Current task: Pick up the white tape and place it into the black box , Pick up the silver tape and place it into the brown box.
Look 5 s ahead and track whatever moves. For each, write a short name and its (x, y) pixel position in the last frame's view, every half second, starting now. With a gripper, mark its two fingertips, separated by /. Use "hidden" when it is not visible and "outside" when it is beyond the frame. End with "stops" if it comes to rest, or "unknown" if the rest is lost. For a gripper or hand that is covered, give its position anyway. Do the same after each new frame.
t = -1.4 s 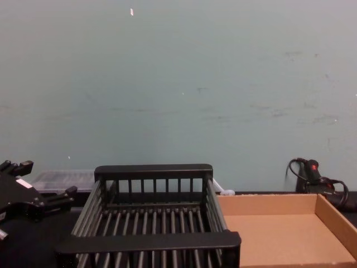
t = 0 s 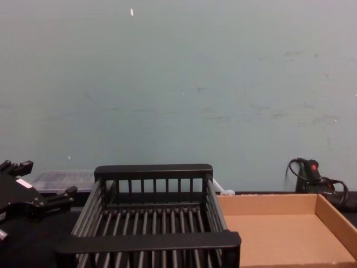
silver tape roll: hidden hidden hidden (335, 267) (342, 245) (344, 228) (336, 218) (320, 209) (301, 208) (294, 210) (292, 210)
right gripper: outside outside outside (344, 257)/(353, 248) (352, 233)/(355, 226) (353, 216)/(356, 209) (345, 207)/(351, 201) (327, 199)/(334, 193) (308, 199)/(315, 193) (299, 200)/(306, 195) (298, 200)/(305, 195)

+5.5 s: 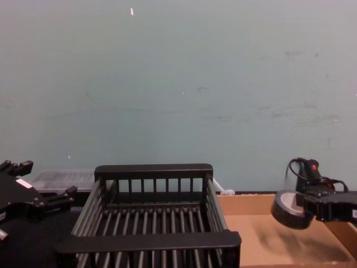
silver tape roll: (292, 210) (292, 210) (292, 216) (292, 235) stops
right gripper: (298, 200)/(305, 195) (298, 200)/(305, 195) (297, 200)/(306, 194) (290, 201)/(313, 193) (284, 202)/(318, 192) (285, 208)/(322, 197) (292, 223)/(327, 208) (299, 238)/(332, 219) outside outside outside

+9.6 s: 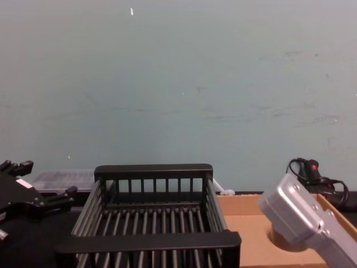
white tape roll: hidden hidden hidden hidden hidden hidden (198, 267) (205, 262) (216, 252) (228, 242) (228, 241)
right gripper: outside outside outside outside outside outside (217, 264)/(224, 254) (223, 254)/(230, 244) (232, 237)/(239, 227) (241, 221)/(248, 210) (240, 219)/(248, 209)

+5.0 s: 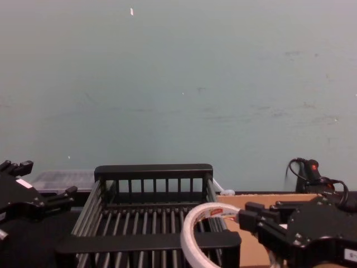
white tape roll: (228, 241) (215, 227) (203, 213) (191, 200) (178, 193) (166, 188) (162, 182) (162, 180) (162, 180) (161, 218) (160, 241)
right gripper: (240, 219)/(248, 209) (228, 207)/(234, 197) (215, 194)/(221, 186) (202, 181)/(207, 175) (189, 176)/(195, 170) (177, 172)/(184, 167) (173, 167)/(179, 162) (173, 166)/(180, 161) (173, 166)/(180, 161) (165, 170)/(184, 158) (161, 173)/(187, 156)

